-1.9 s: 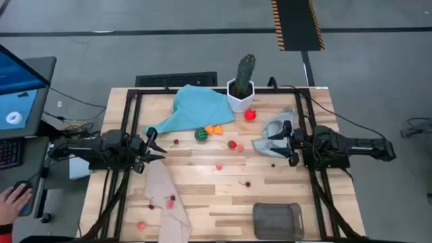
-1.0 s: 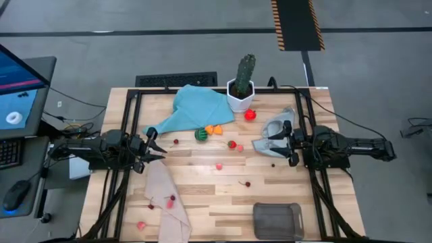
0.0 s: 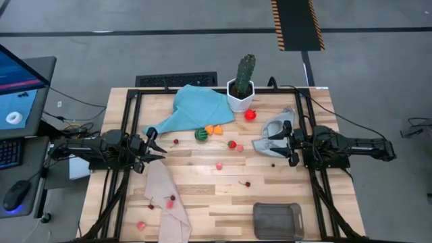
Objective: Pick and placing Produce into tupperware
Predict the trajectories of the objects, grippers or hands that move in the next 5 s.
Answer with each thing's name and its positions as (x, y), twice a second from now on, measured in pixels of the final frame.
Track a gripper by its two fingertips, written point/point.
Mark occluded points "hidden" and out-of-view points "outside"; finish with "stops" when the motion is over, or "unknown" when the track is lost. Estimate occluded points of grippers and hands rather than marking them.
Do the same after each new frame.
robot's left gripper: (167, 153)/(166, 157) (167, 153)/(166, 157) (167, 153)/(166, 157) (167, 153)/(166, 157) (167, 153)/(166, 157) (167, 153)/(166, 157) (167, 153)/(166, 157) (167, 153)/(166, 157) (167, 149)/(166, 153) (164, 143)/(163, 147) (166, 140)/(166, 144)
robot's right gripper: (270, 149)/(268, 138) (270, 149)/(268, 138) (270, 149)/(268, 138) (270, 149)/(268, 138) (270, 149)/(268, 138) (271, 146)/(269, 137) (277, 137)/(273, 129) (272, 147)/(270, 138) (270, 147)/(272, 139) (272, 159)/(278, 154) (270, 168)/(279, 163)

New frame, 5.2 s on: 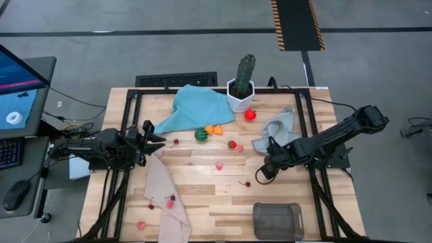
robot's right gripper: (269, 170)/(277, 165) (269, 169)/(278, 164) (269, 169)/(277, 163) (269, 168)/(275, 165) (271, 168)/(274, 166) (271, 168)/(273, 166) (271, 167)/(273, 166) (266, 166)/(267, 164) (263, 170)/(264, 169) (266, 186)/(268, 185) (265, 208)/(266, 207)

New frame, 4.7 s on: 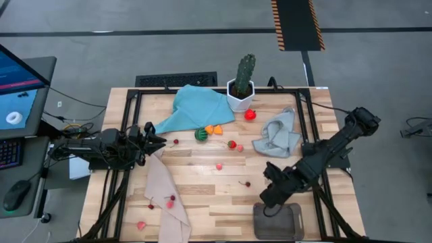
robot's right gripper: (268, 193)/(270, 192) (265, 217)/(266, 215) (267, 220)/(268, 218) (264, 221)/(269, 215) (262, 216)/(266, 210) (255, 198)/(257, 192) (244, 182)/(245, 176) (244, 182)/(244, 177) (243, 184)/(243, 179) stops

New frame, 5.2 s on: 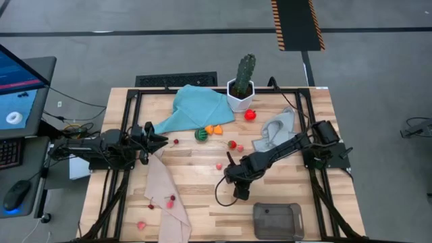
robot's right gripper: (241, 185)/(242, 181) (242, 184)/(243, 182) (242, 182)/(242, 182) (244, 182)/(244, 182) (253, 190)/(253, 189) (264, 208)/(265, 207) (263, 215)/(263, 215) (259, 204)/(260, 203) (235, 197)/(236, 195) (223, 183)/(224, 179) (216, 183)/(216, 178)

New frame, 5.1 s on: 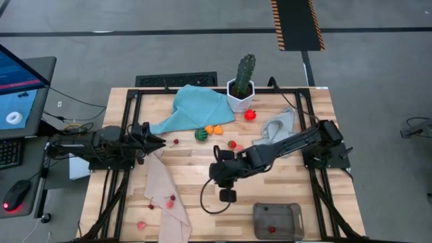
small pink peach: (169, 204) (169, 204) (169, 204) (169, 204) (169, 204) (169, 204) (169, 204) (170, 204) (173, 203) (184, 202) (200, 192)
robot's left gripper: (166, 141)/(166, 144) (173, 150)/(172, 154) (170, 167)/(170, 171) (166, 191)/(165, 194) (168, 202)/(168, 207) (168, 202)/(167, 211) (169, 200)/(169, 209) (170, 200)/(170, 207) (174, 205)/(173, 208) (188, 201)/(187, 205) (203, 190)/(202, 194)
robot's right gripper: (216, 182)/(216, 177) (233, 175)/(232, 170) (260, 181)/(257, 176) (259, 183)/(257, 179) (261, 188)/(258, 183) (263, 192)/(260, 187) stops

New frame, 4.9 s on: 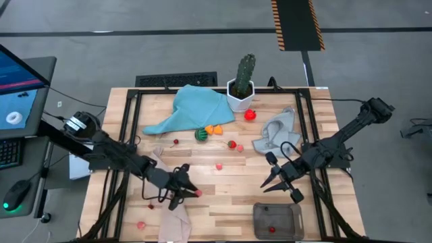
small pink peach: (198, 193) (214, 188) (240, 192) (255, 207) (261, 209) (261, 210) (263, 212) (263, 214) (259, 213) (257, 210) (257, 210)
robot's left gripper: (201, 191)/(200, 195) (217, 185)/(217, 189) (241, 192)/(240, 197) (256, 207)/(255, 211) (261, 208)/(260, 212) (261, 209)/(260, 213) (262, 209)/(261, 213) (265, 215)/(263, 219) (265, 213)/(263, 221) (264, 217)/(260, 224) (262, 204)/(259, 213)
robot's right gripper: (264, 191)/(261, 187) (272, 187)/(269, 182) (273, 191)/(270, 186) (275, 193)/(272, 189) (274, 194)/(271, 189) (275, 193)/(272, 188) (275, 193)/(272, 188) (275, 193)/(272, 188) (275, 193)/(272, 188) (275, 194)/(272, 189) (279, 198)/(276, 193)

